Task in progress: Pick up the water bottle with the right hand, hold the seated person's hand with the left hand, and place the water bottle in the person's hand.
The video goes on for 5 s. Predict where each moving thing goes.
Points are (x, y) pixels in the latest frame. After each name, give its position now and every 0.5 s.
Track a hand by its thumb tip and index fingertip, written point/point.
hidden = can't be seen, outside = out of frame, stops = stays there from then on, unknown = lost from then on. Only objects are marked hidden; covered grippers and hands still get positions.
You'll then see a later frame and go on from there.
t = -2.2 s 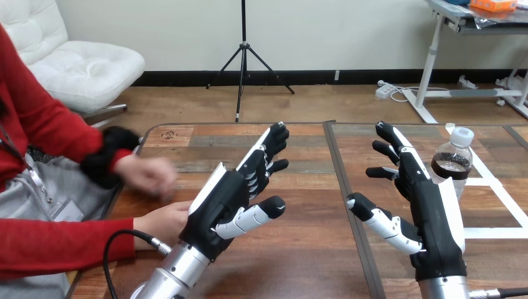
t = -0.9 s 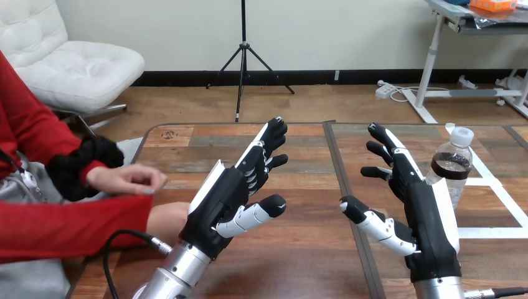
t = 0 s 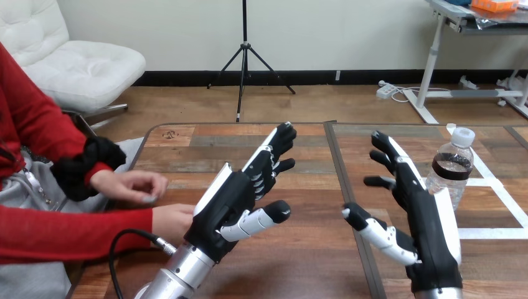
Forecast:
left robot hand: (288, 210)/(289, 124) (294, 212)/(295, 126) (299, 215)/(300, 128) (299, 214)/(300, 128) stops
right robot hand: (346, 210)/(375, 133) (362, 214)/(400, 134) (380, 218)/(428, 132) (403, 216)/(463, 129) (427, 214)/(498, 125) (447, 208)/(521, 128) (461, 202)/(527, 136) (467, 193)/(526, 146) (464, 181)/(520, 154) (448, 176)/(513, 148) (438, 170)/(501, 149)
human hand with black wrist scrunchie: (153, 199)/(165, 186) (175, 177)/(183, 172) (205, 145)/(207, 152) (208, 149)/(209, 156) (211, 152)/(211, 160) stops
human hand with ring: (196, 207)/(212, 213) (200, 204)/(213, 211) (205, 201)/(214, 207) stops

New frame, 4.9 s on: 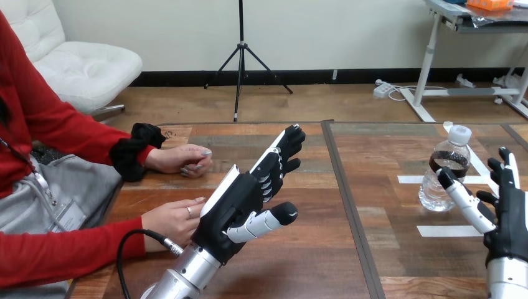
clear water bottle with black band: (446, 171) (446, 171) (446, 171) (446, 171) (446, 171) (445, 170) (442, 168) (439, 168) (435, 167) (433, 167) (431, 167)
left robot hand: (295, 212)/(297, 126) (296, 213)/(298, 126) (296, 213)/(298, 126) (297, 213)/(298, 126) (297, 212)/(298, 126) (295, 213)/(297, 125) (294, 211)/(295, 122) (292, 211)/(294, 121) (290, 211)/(294, 120) (287, 212)/(292, 114) (280, 212)/(288, 104)
right robot hand: (440, 171)/(503, 149) (431, 168)/(491, 147) (425, 166)/(484, 147) (425, 167)/(483, 149) (427, 168)/(483, 151) (419, 166)/(478, 147) (414, 163)/(473, 141) (410, 161)/(469, 139) (407, 160)/(464, 137) (402, 163)/(460, 138) (396, 171)/(455, 150)

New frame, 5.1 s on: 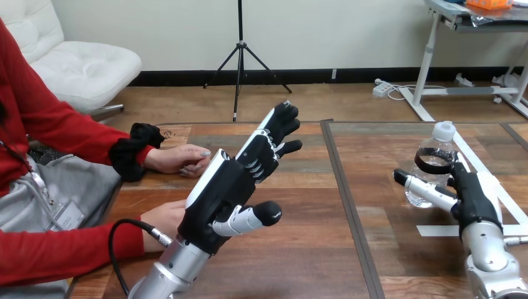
clear water bottle with black band: (431, 167) (428, 168) (416, 172) (404, 174) (400, 173) (398, 173) (397, 173) (393, 171) (385, 167) (378, 163) (375, 161)
left robot hand: (279, 212)/(287, 102) (268, 219)/(278, 105) (258, 222)/(269, 107) (256, 223)/(269, 109) (257, 223)/(271, 110) (259, 223)/(273, 110) (260, 222)/(274, 111) (261, 223)/(275, 112) stops
right robot hand: (395, 173)/(454, 154) (394, 183)/(445, 162) (393, 188)/(432, 168) (390, 186)/(421, 170) (391, 180)/(419, 165) (394, 172)/(422, 156) (398, 164)/(425, 148) (391, 153)/(419, 134) (378, 155)/(410, 128) (368, 164)/(407, 130) (366, 170)/(413, 136)

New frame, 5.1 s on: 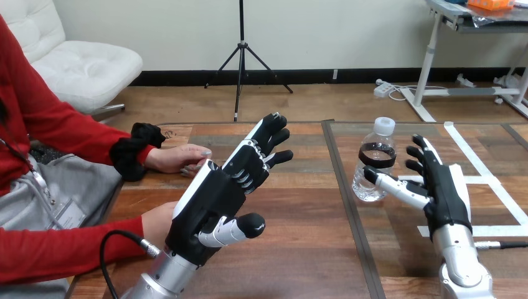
left robot hand: (262, 225)/(278, 114) (262, 225)/(278, 115) (262, 225)/(278, 115) (261, 226)/(278, 114) (259, 227)/(277, 114) (258, 229)/(274, 118) (257, 231)/(272, 121) (257, 232)/(272, 121) (257, 233)/(271, 121) (257, 235)/(270, 122) (257, 238)/(269, 125)
right robot hand: (365, 171)/(414, 137) (371, 177)/(426, 148) (370, 183)/(422, 156) (368, 182)/(420, 156) (366, 179)/(419, 155) (359, 176)/(412, 150) (352, 174)/(404, 145) (348, 174)/(401, 145) (344, 175)/(397, 145) (340, 174)/(394, 144) (337, 171)/(390, 140)

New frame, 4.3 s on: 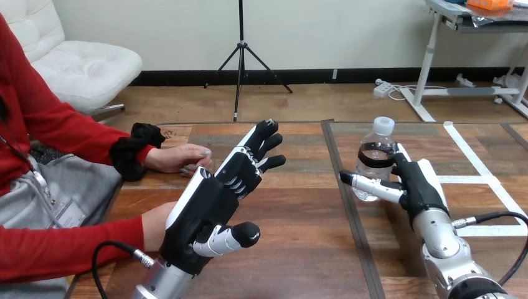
clear water bottle with black band: (375, 161) (371, 159) (368, 158) (363, 157) (361, 157) (358, 156) (352, 157) (346, 158) (342, 159) stops
left robot hand: (257, 234)/(271, 121) (257, 237)/(269, 123) (257, 240)/(268, 126) (256, 242)/(268, 126) (255, 243)/(267, 129) (252, 244)/(266, 132) (250, 244)/(265, 133) (248, 244)/(264, 134) stops
right robot hand: (342, 175)/(395, 145) (338, 172)/(391, 142) (335, 169)/(388, 138) (331, 173)/(383, 140) (328, 177)/(379, 144) (328, 180)/(374, 147) (330, 179)/(369, 150) (333, 178)/(363, 153) (335, 175)/(359, 155) stops

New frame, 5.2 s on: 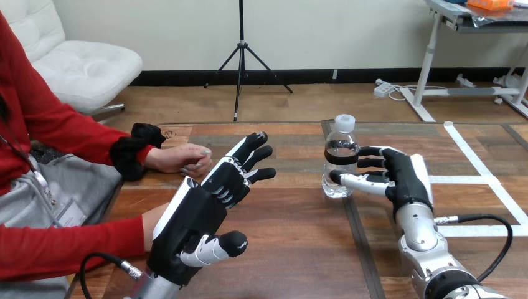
left robot hand: (245, 243)/(263, 134) (247, 243)/(265, 135) (248, 243)/(265, 136) (249, 242)/(265, 137) (252, 232)/(267, 138) (256, 210)/(271, 139) (268, 178)/(281, 129) (299, 150)/(308, 116) (325, 143)/(327, 115) (328, 145)/(323, 125) (324, 148)/(314, 136)
right robot hand: (332, 175)/(358, 151) (326, 170)/(363, 145) (324, 162)/(367, 140) (326, 153)/(369, 136) (329, 148)/(369, 134) (337, 140)/(370, 129) (362, 123)/(382, 120) (386, 112)/(401, 112) (403, 107)/(414, 106) (406, 105)/(417, 105) (407, 104)/(419, 105)

